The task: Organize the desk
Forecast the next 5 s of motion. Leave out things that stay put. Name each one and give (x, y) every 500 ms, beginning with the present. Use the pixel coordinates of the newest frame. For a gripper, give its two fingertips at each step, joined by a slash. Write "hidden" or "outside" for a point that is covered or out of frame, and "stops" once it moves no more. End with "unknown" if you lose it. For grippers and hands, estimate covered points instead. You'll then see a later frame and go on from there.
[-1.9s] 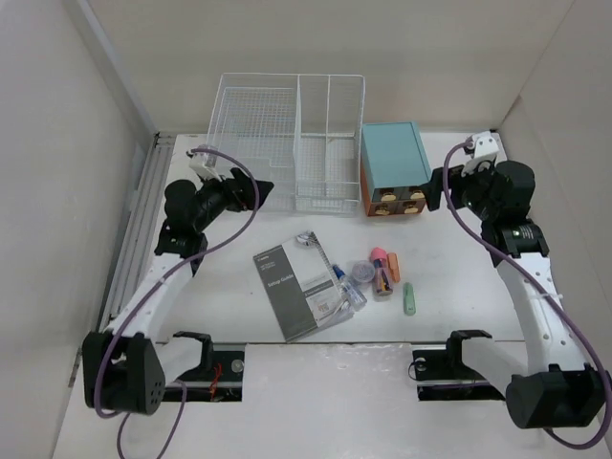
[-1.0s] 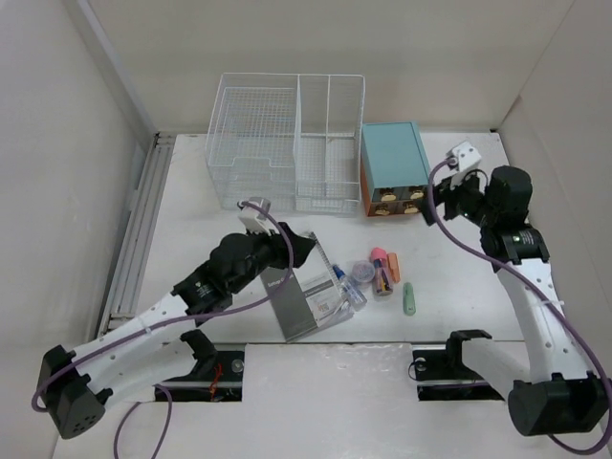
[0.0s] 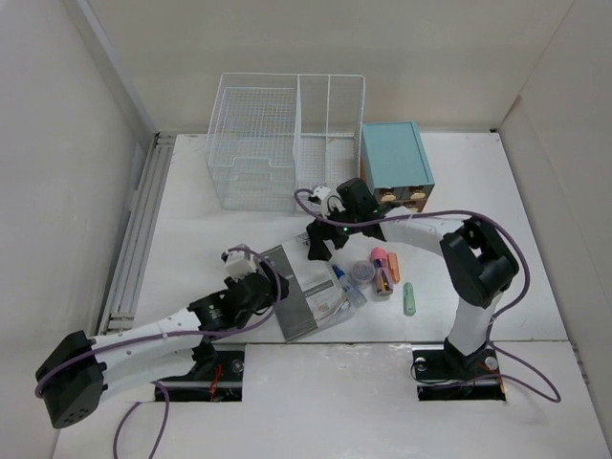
grey bagged setup guide: (302, 285) (303, 284) (305, 283) (307, 285) (310, 283) (320, 276) (328, 263) (322, 268) (315, 266) (313, 262) (309, 257)
robot's left gripper: (263, 289)/(286, 281) (267, 292)/(290, 284) (265, 291)/(291, 281) (280, 285)/(287, 283) (288, 277)/(290, 278) (308, 270)/(310, 273) (320, 253)/(322, 257) (320, 265)/(322, 268) (316, 260)/(319, 263) (310, 253)/(313, 256) (310, 247)/(312, 251)
robot's right gripper: (308, 257)/(322, 240) (310, 262)/(314, 257) (309, 255)/(309, 254) (309, 258)/(309, 258) (314, 258)/(310, 242) (326, 240)/(321, 215) (344, 243)/(335, 205) (354, 223)/(351, 179) (350, 232)/(337, 192) (354, 249)/(337, 209) (339, 248)/(325, 214)

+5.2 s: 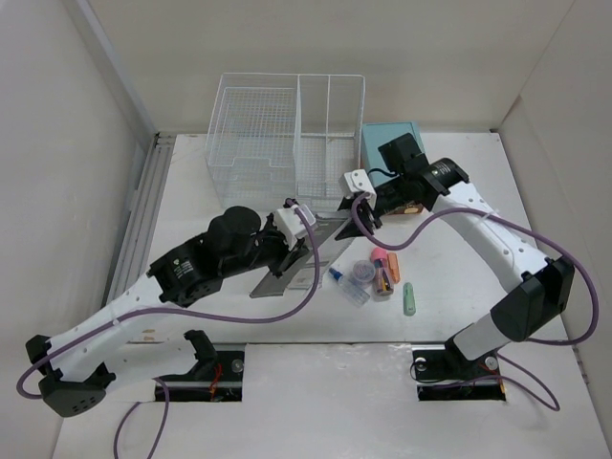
grey bagged setup guide: (305, 254) (320, 229) (357, 171) (377, 120) (362, 110) (365, 113) (357, 123) (348, 127) (340, 128) (331, 132) (329, 130)
robot's left gripper: (306, 245)/(309, 249) (291, 217)/(314, 242) (239, 191)/(282, 208) (242, 205)/(283, 219) (239, 207)/(280, 219) (241, 207)/(283, 219) (242, 208)/(284, 220) (242, 208)/(284, 220) (243, 208)/(284, 221) (244, 208)/(285, 221) (289, 218)/(296, 221)
robot's right gripper: (334, 237)/(329, 225) (339, 227)/(338, 222) (384, 165)/(386, 161) (393, 126)/(397, 123) (374, 108)/(379, 107) (371, 106)/(376, 106) (364, 110)/(369, 111) (354, 115)/(358, 115) (347, 119)/(351, 119) (329, 108)/(355, 108) (396, 149)/(416, 145)

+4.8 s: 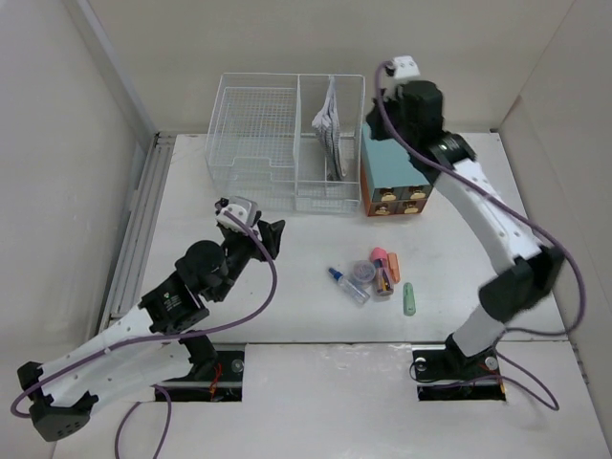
clear drawer with gold knob: (387, 194) (387, 194) (387, 194) (387, 194) (388, 200) (389, 205) (391, 210) (393, 214) stops
robot's left gripper: (265, 213)/(284, 220) (301, 236)/(331, 244) (306, 248)/(334, 253) (305, 251)/(332, 257) (312, 260)/(337, 267) (336, 256)/(364, 272) (345, 269)/(369, 291) (348, 264)/(371, 286) (355, 264)/(369, 278) (355, 262)/(370, 275) (367, 219)/(384, 232)
robot's right gripper: (370, 117)/(370, 117) (388, 219)/(402, 218) (378, 207)/(392, 211) (379, 198)/(391, 204) (383, 192)/(391, 197) (386, 217)/(395, 220) (379, 230)/(390, 232) (382, 234)/(394, 234) (388, 223)/(399, 220) (392, 220)/(402, 213) (429, 184)/(439, 181)

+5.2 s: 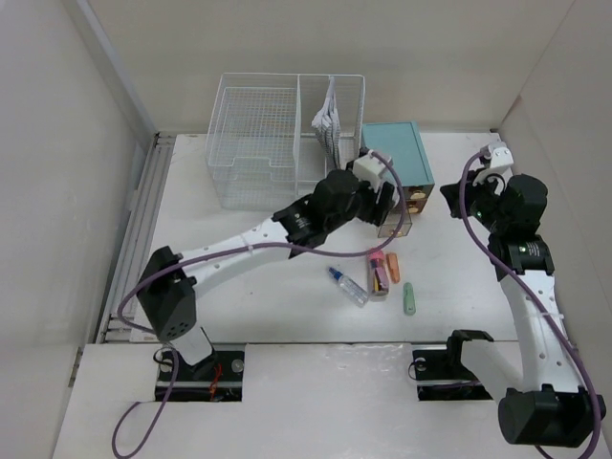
clear drawer with gold knob: (394, 215) (394, 215) (394, 215) (394, 215) (394, 215) (393, 210) (390, 202) (387, 194) stops
robot's left gripper: (375, 189)/(393, 202) (382, 200)/(398, 211) (383, 187)/(404, 202) (394, 231)/(400, 236) (386, 248)/(397, 257) (389, 234)/(400, 242) (381, 219)/(393, 225) (377, 201)/(389, 205) (371, 204)/(390, 212) (358, 225)/(383, 237) (306, 244)/(337, 245)
robot's right gripper: (442, 186)/(442, 186) (446, 188)/(446, 188) (440, 191)/(445, 191) (416, 201)/(432, 202) (407, 195)/(420, 200) (407, 193)/(420, 201) (410, 194)/(419, 200) (413, 212)/(422, 217) (407, 223)/(423, 229) (411, 228)/(415, 228) (377, 249)/(391, 244)

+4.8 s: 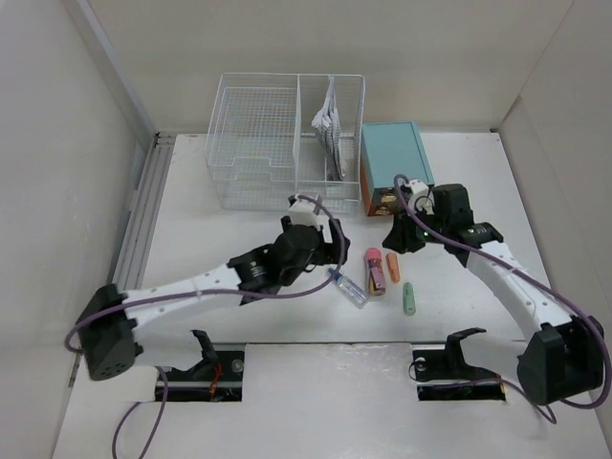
pink-capped clear tube: (376, 273) (376, 273) (373, 273) (373, 248) (396, 214) (417, 179) (420, 173) (420, 189) (422, 193) stops
robot's left gripper: (317, 238)/(348, 241) (292, 258)/(321, 256) (291, 258)/(320, 256) (295, 257)/(324, 257) (340, 260)/(364, 269) (367, 270)/(391, 282) (369, 270)/(393, 283) (366, 271)/(389, 284) (365, 269)/(388, 282) (364, 270)/(386, 283) (360, 270)/(382, 284)
robot's right gripper: (383, 243)/(389, 241) (371, 257)/(388, 252) (359, 268)/(375, 263) (359, 265)/(371, 260) (398, 189)/(409, 183) (402, 170)/(412, 164) (407, 158)/(417, 153) (409, 179)/(420, 174) (415, 187)/(426, 181) (412, 196)/(432, 184) (431, 196)/(432, 193)

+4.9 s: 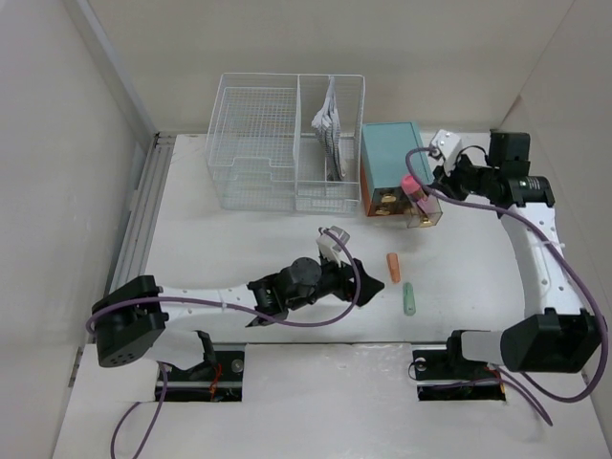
pink-capped clear tube: (419, 196) (417, 195) (416, 195) (421, 216) (422, 222) (419, 196) hidden hidden hidden hidden hidden
clear drawer with gold knob: (423, 209) (423, 209) (422, 209) (425, 224) (426, 228) (419, 202) (418, 197) stops
robot's left gripper: (361, 270)/(383, 284) (353, 274)/(376, 287) (351, 274)/(373, 287) (351, 274)/(373, 287) (351, 274)/(373, 287) (351, 273)/(373, 286) (351, 277)/(374, 289) (352, 277)/(374, 290) (353, 278)/(377, 290) (381, 259)/(393, 259) (374, 238)/(393, 229)
robot's right gripper: (431, 184)/(433, 181) (429, 220)/(430, 212) (426, 220)/(426, 216) (430, 242)/(430, 238) (432, 249)/(432, 244) (425, 207)/(425, 207) (423, 186)/(430, 171) (418, 212)/(418, 212) (410, 207)/(410, 207) (417, 218)/(433, 191) (425, 195)/(437, 188)

